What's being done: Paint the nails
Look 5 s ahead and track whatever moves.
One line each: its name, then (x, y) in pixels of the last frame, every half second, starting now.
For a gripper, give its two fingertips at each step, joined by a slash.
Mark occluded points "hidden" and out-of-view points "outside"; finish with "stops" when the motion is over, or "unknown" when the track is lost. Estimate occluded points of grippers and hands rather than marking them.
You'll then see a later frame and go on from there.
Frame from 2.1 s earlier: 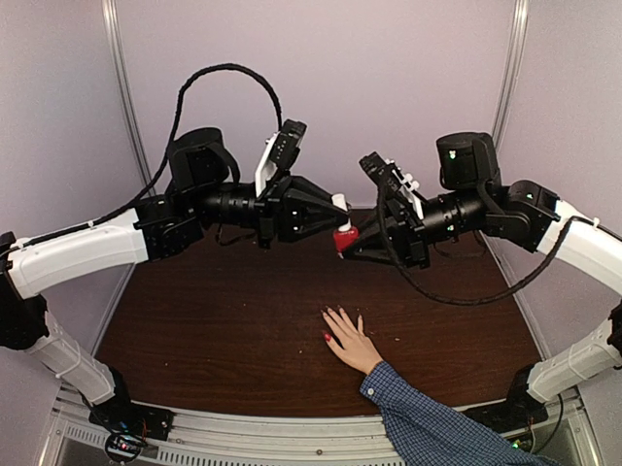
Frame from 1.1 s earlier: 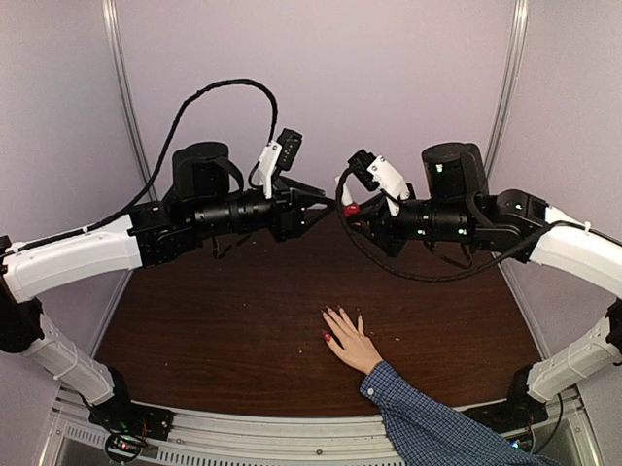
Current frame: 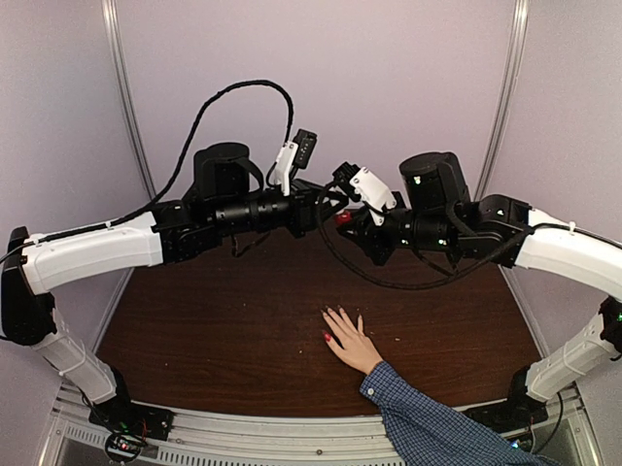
red nail polish bottle with white cap: (340, 209) (343, 212) (340, 220) (338, 221) (339, 210) (340, 200) (341, 195) (341, 195) (340, 199) (338, 205) (339, 199)
robot's left gripper: (342, 198)/(346, 200) (351, 199)/(353, 203) (351, 212)/(349, 218) (345, 206)/(338, 219) (317, 178)/(323, 187) (331, 179)/(340, 185) (341, 187)/(344, 189) (341, 190)/(345, 192) (345, 192)/(346, 196) (343, 194)/(340, 199) (331, 188)/(332, 197)
robot's right gripper: (340, 229)/(347, 222) (343, 233)/(347, 225) (341, 248)/(340, 240) (340, 241)/(338, 233) (349, 211)/(353, 205) (341, 217)/(347, 211) (339, 215)/(345, 209) (338, 218)/(343, 211) (338, 225)/(338, 218) (337, 231)/(332, 225) (337, 222)/(337, 214)

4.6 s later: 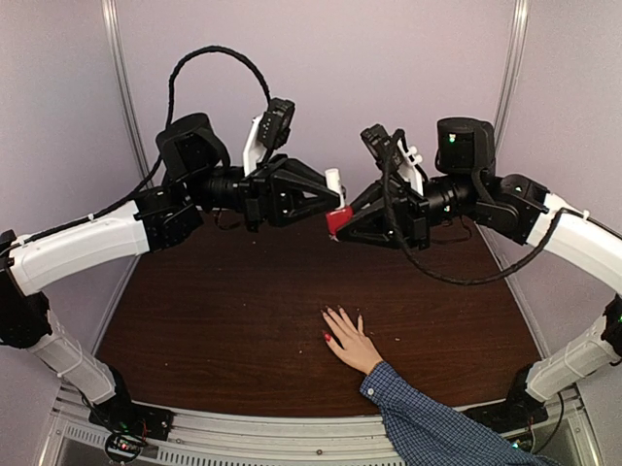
red nail polish bottle with white cap: (337, 207) (340, 197) (340, 195) (338, 201) (340, 200) (341, 199) (341, 198) (341, 207) (340, 217) (332, 231) (326, 237)
robot's left gripper: (343, 196)/(340, 201) (323, 178)/(327, 187) (332, 183)/(341, 190) (343, 185)/(348, 187) (343, 185)/(348, 188) (345, 187)/(348, 189) (350, 188)/(352, 191) (353, 195)/(352, 199) (298, 171)/(303, 189) (315, 214)/(318, 231) (323, 229)/(324, 241)
robot's right gripper: (337, 234)/(333, 227) (339, 216)/(341, 209) (339, 217)/(344, 210) (341, 221)/(346, 214) (341, 217)/(348, 209) (341, 217)/(346, 210) (342, 220)/(345, 213) (342, 230)/(342, 223) (343, 234)/(344, 226) (334, 253)/(335, 244) (327, 260)/(327, 252)

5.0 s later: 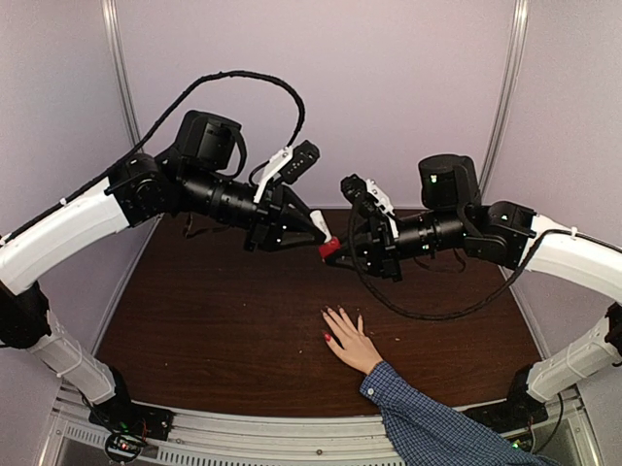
red nail polish bottle with white cap: (326, 238) (324, 240) (313, 242) (293, 249) (279, 264) (285, 276) (286, 282) stops
robot's left gripper: (323, 229)/(324, 240) (323, 233)/(324, 239) (318, 238)/(319, 243) (281, 241)/(285, 244) (275, 257)/(279, 260) (282, 271)/(286, 273) (283, 275)/(287, 278) (278, 270)/(289, 277) (266, 225)/(295, 240) (190, 221)/(222, 223) (180, 301)/(212, 301)
robot's right gripper: (326, 260)/(327, 252) (326, 263)/(326, 255) (329, 276)/(333, 250) (360, 264)/(376, 231) (373, 259)/(392, 230) (373, 261)/(392, 234) (373, 261)/(393, 233) (373, 261)/(392, 234) (376, 256)/(396, 232) (410, 222)/(436, 218) (415, 278)/(441, 277)

